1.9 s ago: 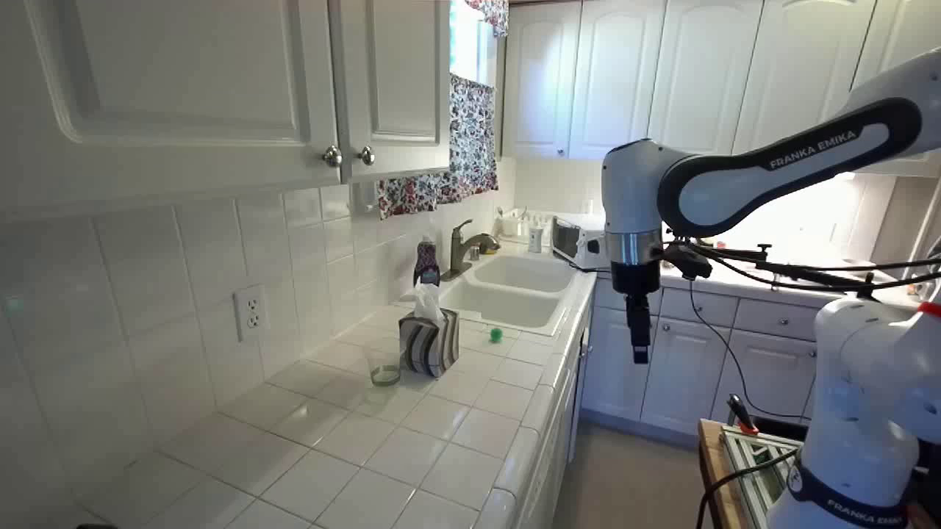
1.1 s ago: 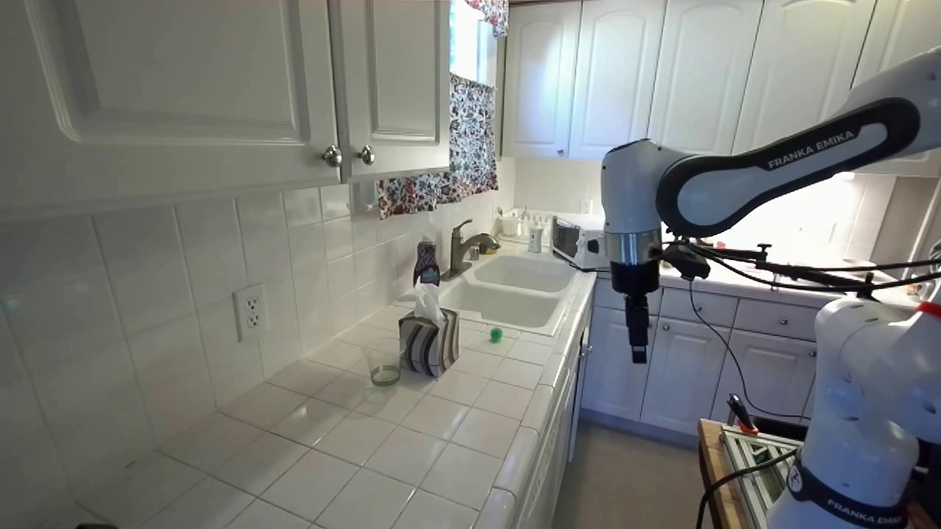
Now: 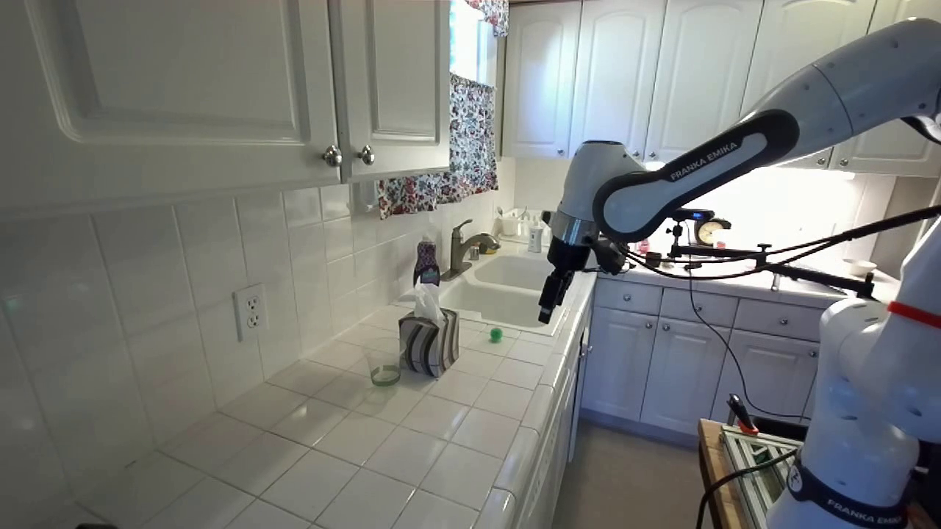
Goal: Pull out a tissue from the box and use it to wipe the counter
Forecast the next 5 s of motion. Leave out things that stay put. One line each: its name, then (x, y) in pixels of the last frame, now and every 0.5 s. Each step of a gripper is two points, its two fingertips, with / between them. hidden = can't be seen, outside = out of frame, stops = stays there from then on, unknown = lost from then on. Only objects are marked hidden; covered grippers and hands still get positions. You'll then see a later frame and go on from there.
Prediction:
gripper: (556, 303)/(544, 321) (551, 301)/(538, 318) (521, 293)/(506, 309) (497, 289)/(480, 304) (487, 289)/(469, 303) (479, 297)/(461, 310) (458, 298)/(439, 311) (440, 294)/(420, 305) (428, 305)/(419, 311) (427, 302)/(426, 302) (442, 292)/(442, 292)

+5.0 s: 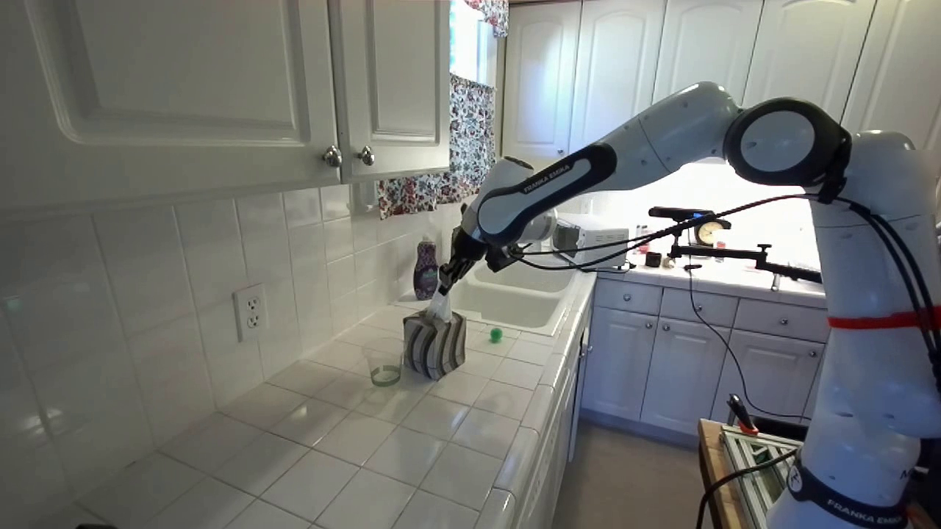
white tissue: (440, 304) (453, 301) (460, 300) (465, 293) (462, 285) (449, 277) (454, 307) (448, 356) (439, 391) (427, 401) (418, 406)
striped tissue box: (434, 344) (446, 347) (448, 348) (459, 352) stops
gripper: (442, 292)/(442, 292) (455, 283)/(455, 283) (467, 278)/(467, 278) (471, 271)/(471, 271) (465, 254)/(465, 255) (463, 256)/(463, 256) (466, 278)/(466, 278) (455, 330)/(455, 331) (444, 370)/(444, 370) (424, 375)/(424, 376) (418, 390)/(418, 391)

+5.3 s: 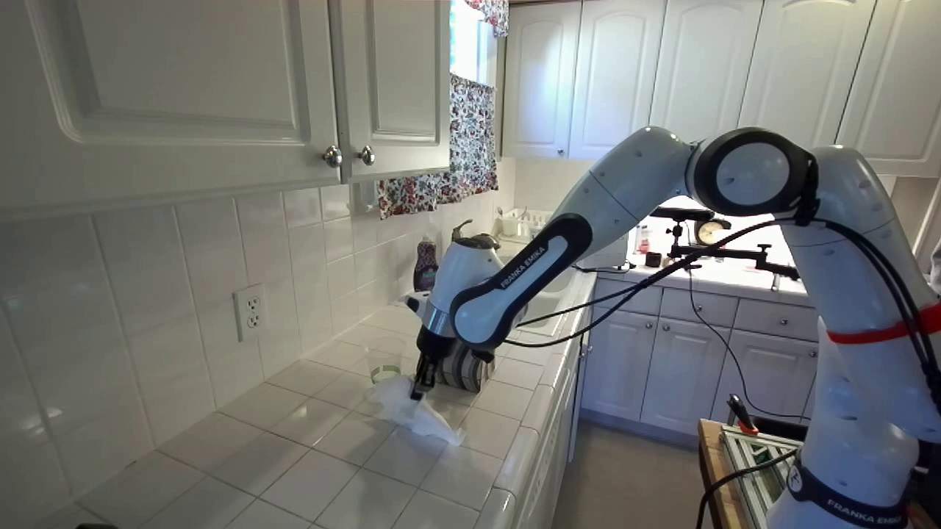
white tissue: (415, 410) (415, 414) (418, 422) (427, 425) (433, 430) (436, 432) (434, 435) (433, 434) (439, 427) (436, 433) (430, 445)
gripper: (415, 397)/(415, 397) (414, 398)/(414, 399) (420, 415)/(420, 415) (429, 410)/(429, 411) (432, 412)/(432, 412) (434, 418)/(435, 419) (440, 410)/(441, 411) (439, 414)/(439, 414) (447, 403)/(448, 404) (444, 408)/(444, 408) (434, 423)/(434, 423)

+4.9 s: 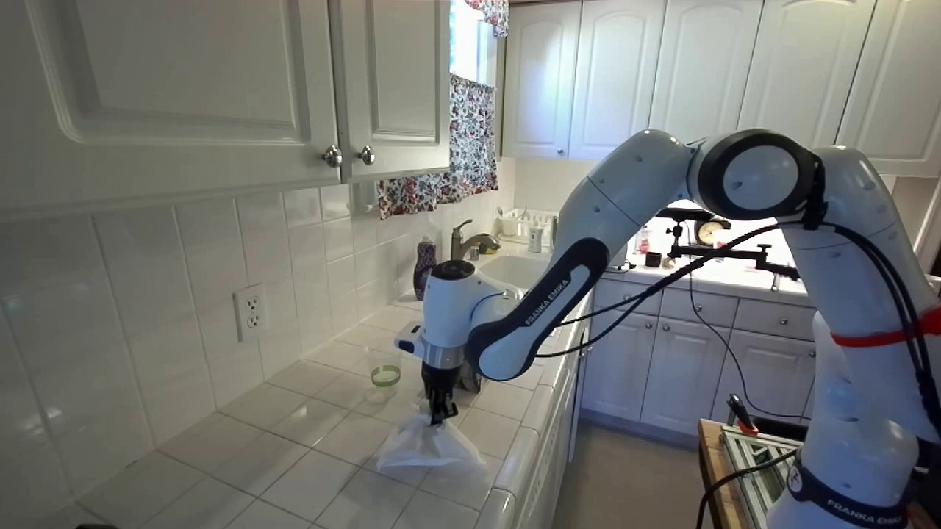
white tissue: (431, 445) (429, 445) (434, 438) (438, 432) (441, 427) (445, 422) (443, 426) (432, 440) (422, 445) stops
gripper: (435, 420)/(435, 420) (439, 419)/(439, 420) (448, 411)/(448, 411) (445, 415)/(445, 415) (439, 422)/(440, 423) (455, 406)/(455, 406) (458, 402)/(458, 402) (445, 417)/(445, 417) (443, 422)/(443, 423) stops

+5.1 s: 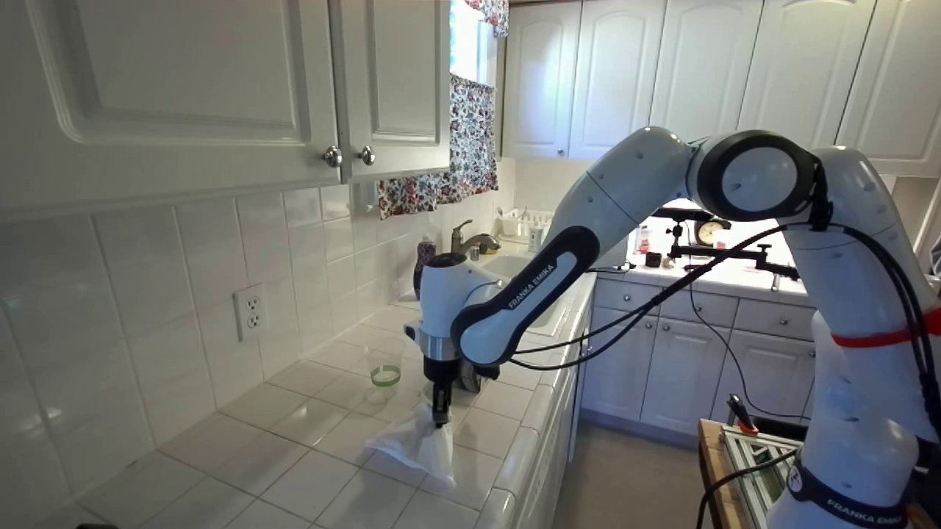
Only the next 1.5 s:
gripper: (442, 418)/(441, 426) (439, 392)/(436, 417) (462, 375)/(455, 405) (472, 361)/(463, 388)

